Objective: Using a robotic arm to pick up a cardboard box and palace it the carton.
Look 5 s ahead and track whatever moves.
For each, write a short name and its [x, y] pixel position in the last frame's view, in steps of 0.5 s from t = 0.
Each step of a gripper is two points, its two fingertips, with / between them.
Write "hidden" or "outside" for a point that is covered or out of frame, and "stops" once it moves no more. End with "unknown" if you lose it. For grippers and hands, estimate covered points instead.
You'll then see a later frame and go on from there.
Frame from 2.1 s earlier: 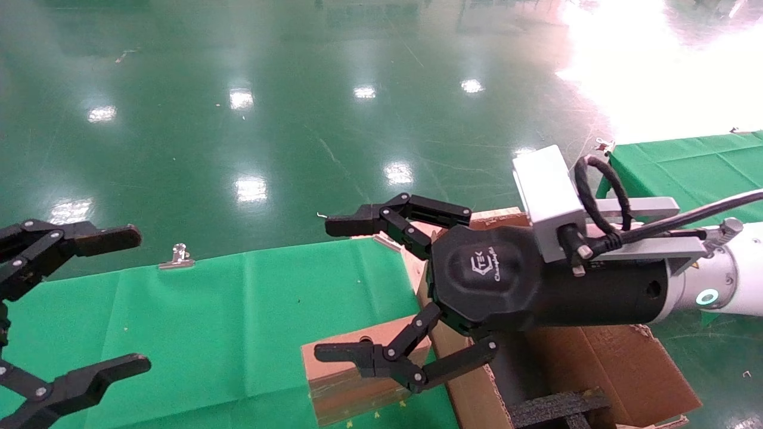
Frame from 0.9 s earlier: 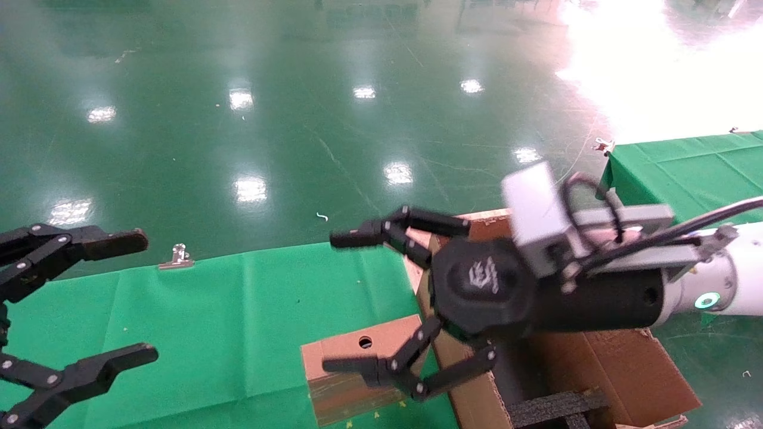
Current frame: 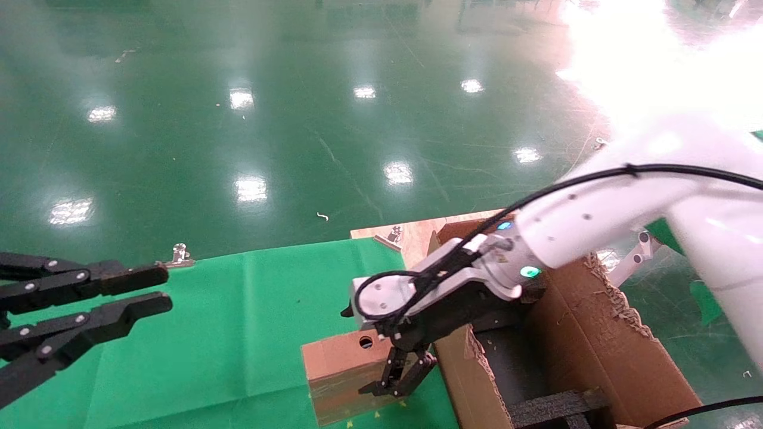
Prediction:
small brown cardboard box: [364, 368] [364, 368] [364, 368] [364, 368] [362, 313] [359, 245] [377, 207] [520, 207] [565, 242] [573, 234] [608, 256]
robot's left gripper: [73, 331]/[70, 295] [74, 317]/[74, 308] [74, 324]/[72, 301] [65, 353]/[60, 280] [47, 379]/[43, 266] [41, 387]/[37, 263] stops
robot's right gripper: [364, 385]/[349, 325] [379, 377]/[357, 324] [383, 376]/[360, 326] [377, 373]/[359, 332] [369, 357]/[359, 334] [367, 253]/[361, 236] [407, 192]/[401, 174] [544, 193]/[540, 176] [590, 228]/[587, 212] [585, 222]/[586, 208] [609, 235]/[618, 227]

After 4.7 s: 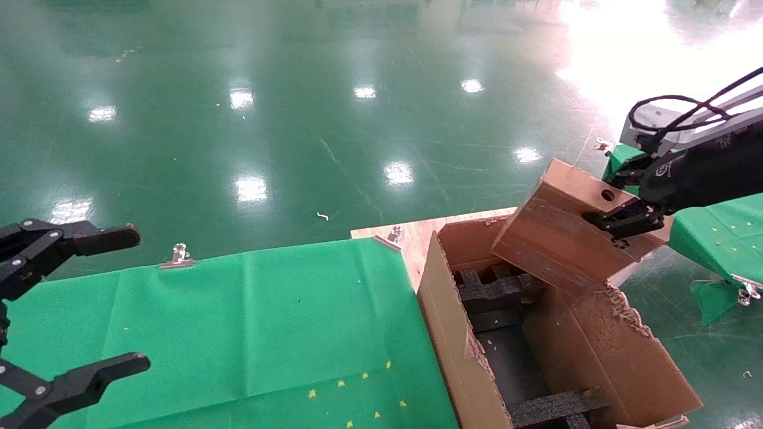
small brown cardboard box: [581, 229] [627, 274] [619, 277] [612, 282] [612, 302] [602, 322] [597, 312] [590, 316] [583, 330] [577, 340] [570, 343]
robot's right gripper: [589, 221]/[593, 209] [623, 244]/[634, 239] [627, 246]/[639, 243] [613, 257]/[625, 253] [608, 279]/[620, 276] [597, 298]/[608, 295] [589, 282]/[598, 280] [587, 292]/[596, 290] [583, 315]/[591, 313] [574, 328]/[581, 326] [567, 337]/[574, 335]

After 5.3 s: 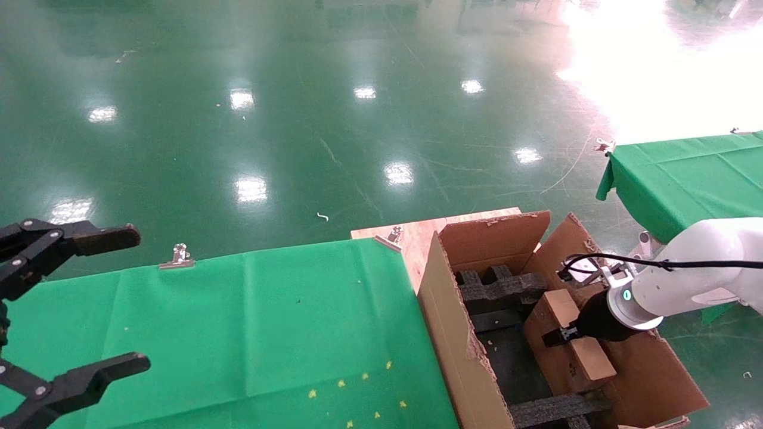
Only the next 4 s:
small brown cardboard box: [568, 346] [568, 346] [560, 345] [546, 347] stops
robot's right gripper: [563, 340]/[570, 338] [561, 341]/[569, 339] [562, 334]/[579, 329] [539, 285]/[571, 278] [476, 211]/[512, 205] [455, 206]/[491, 198] [401, 235]/[433, 218] [346, 267]/[372, 234] [315, 297]/[333, 239]

